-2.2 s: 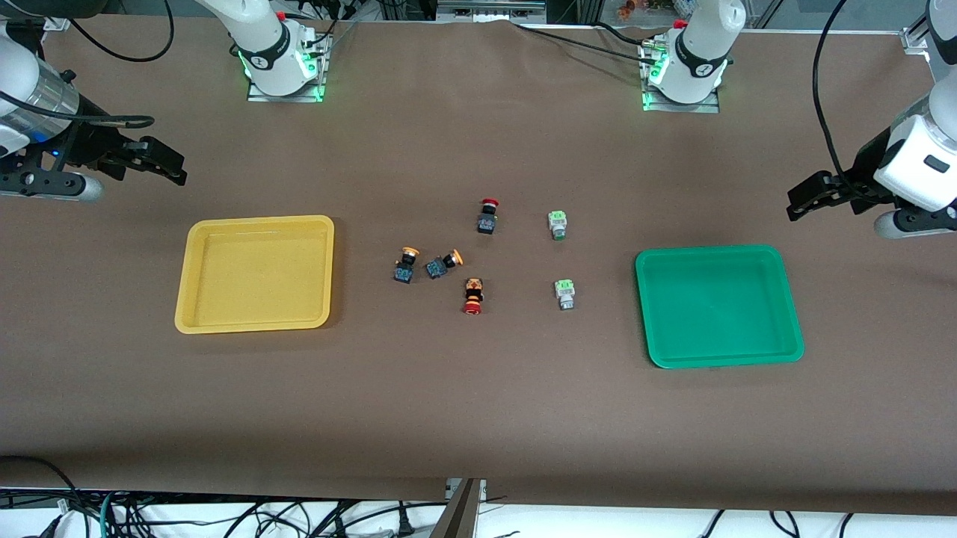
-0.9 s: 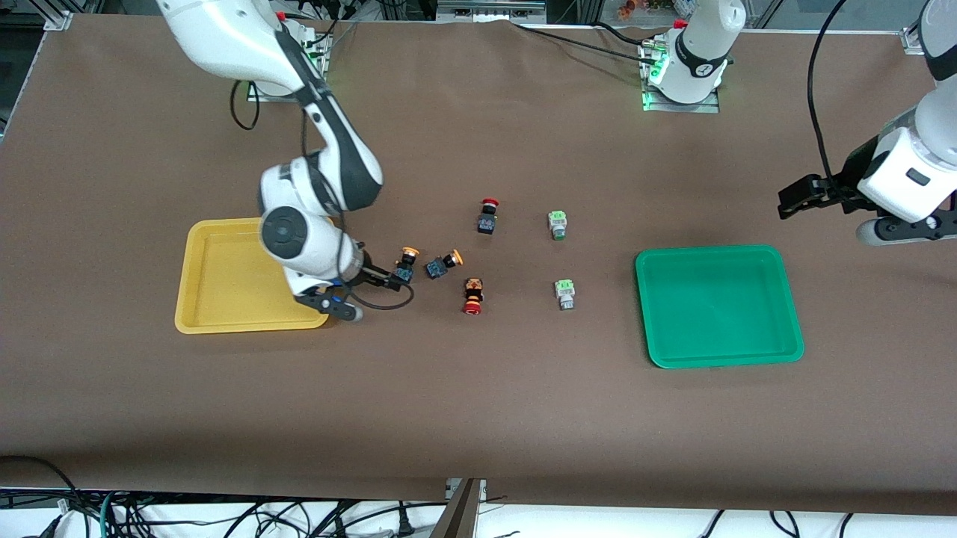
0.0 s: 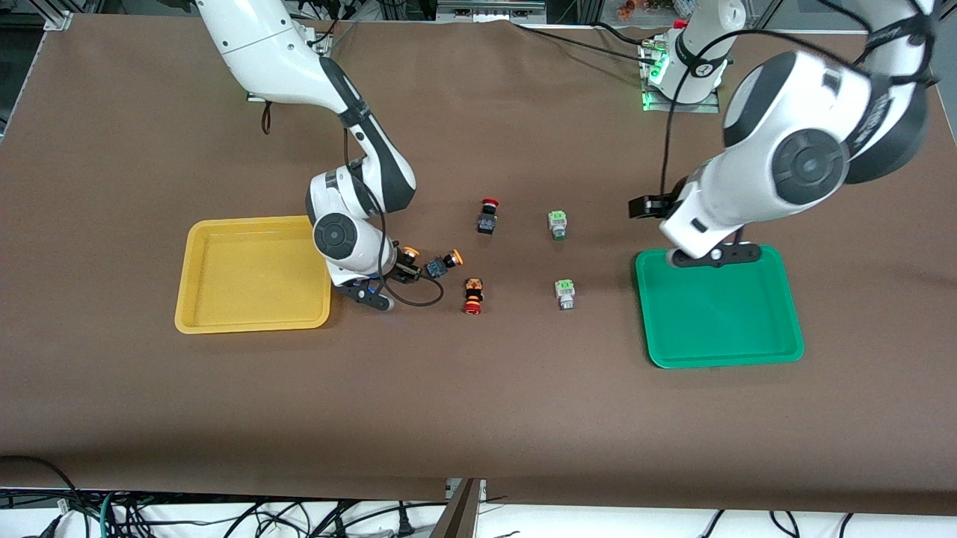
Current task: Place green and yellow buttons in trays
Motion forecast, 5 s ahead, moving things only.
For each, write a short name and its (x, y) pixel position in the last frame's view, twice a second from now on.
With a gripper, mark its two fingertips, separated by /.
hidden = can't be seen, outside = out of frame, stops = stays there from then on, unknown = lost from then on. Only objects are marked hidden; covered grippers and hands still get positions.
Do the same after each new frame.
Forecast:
yellow-capped button: (405, 265) (300, 270) (266, 276) hidden hidden (268, 278) hidden hidden hidden hidden hidden
yellow-capped button: (443, 265) (443, 265) (443, 265) (443, 265) (443, 265) (442, 265) (395, 267) (348, 269) (304, 271) stops
robot's left gripper: (638, 212)/(689, 208) (578, 219)/(624, 216) (539, 219)/(580, 218) (533, 222)/(571, 223) (537, 220)/(575, 220) (545, 222)/(565, 221) (557, 228)/(573, 226) (626, 256)/(644, 257) (718, 281)/(735, 282) (727, 289)/(744, 289) (687, 295)/(724, 296)
robot's right gripper: (396, 267)/(414, 274) (301, 273)/(319, 276) (255, 281)/(274, 282) (293, 273)/(330, 286) (400, 251)/(427, 276) (434, 249)/(456, 271) (408, 258)/(420, 268) (305, 262)/(321, 268) (293, 262)/(326, 272) (276, 247)/(317, 258) (192, 177)/(243, 186)

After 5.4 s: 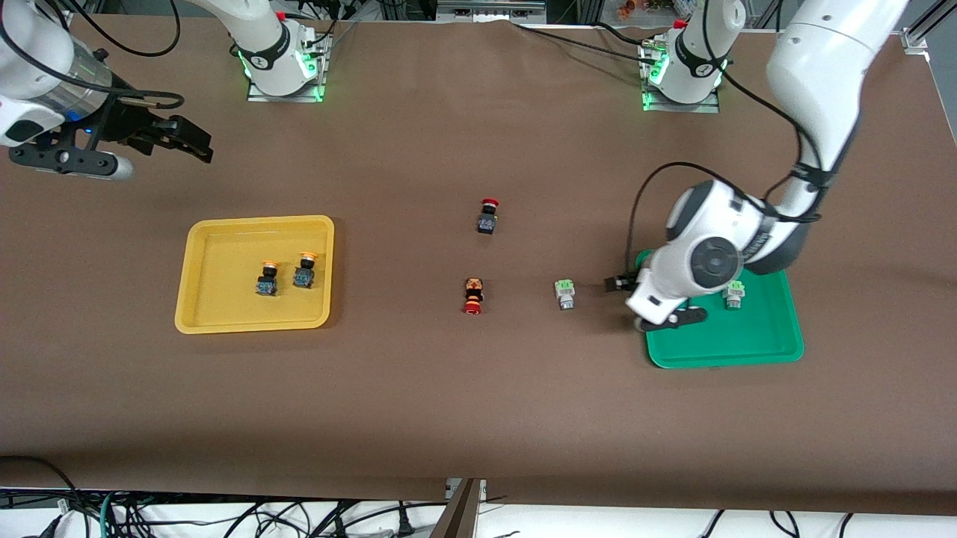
green-capped button: (565, 293) hidden hidden hidden hidden (680, 297) stops
robot's left gripper: (615, 286)/(655, 279) (547, 287)/(586, 278) (544, 295)/(582, 288) (554, 294)/(573, 291) (594, 300)/(611, 297) (670, 303)/(688, 303) (671, 294)/(695, 296) (681, 305)/(724, 306) (706, 319)/(754, 319) (784, 280)/(839, 274) (798, 220)/(859, 215)
robot's right gripper: (154, 151)/(207, 157) (122, 163)/(177, 167) (105, 176)/(163, 181) (99, 193)/(157, 199) stops

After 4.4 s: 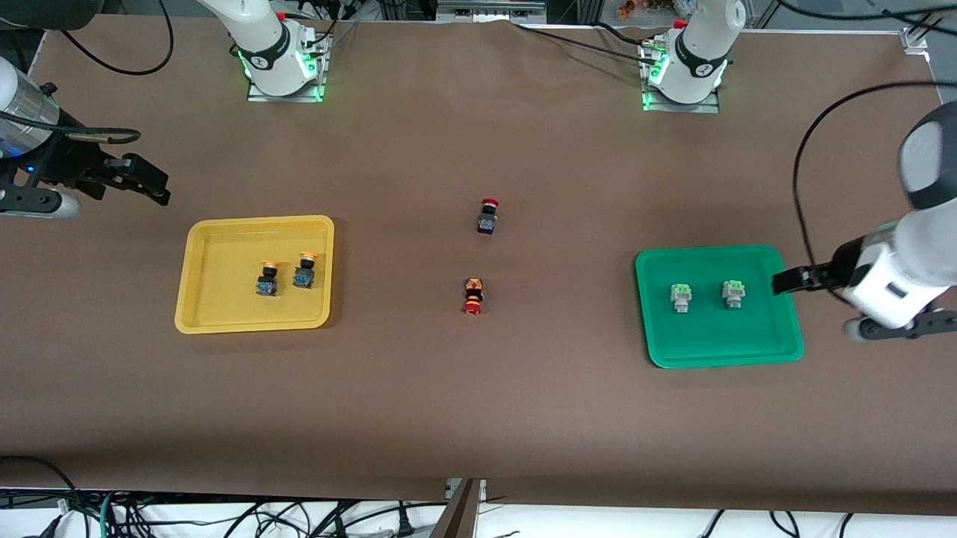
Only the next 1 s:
robot's left gripper: (776, 287)/(830, 281) (799, 226)/(859, 220) (782, 198)/(843, 194)

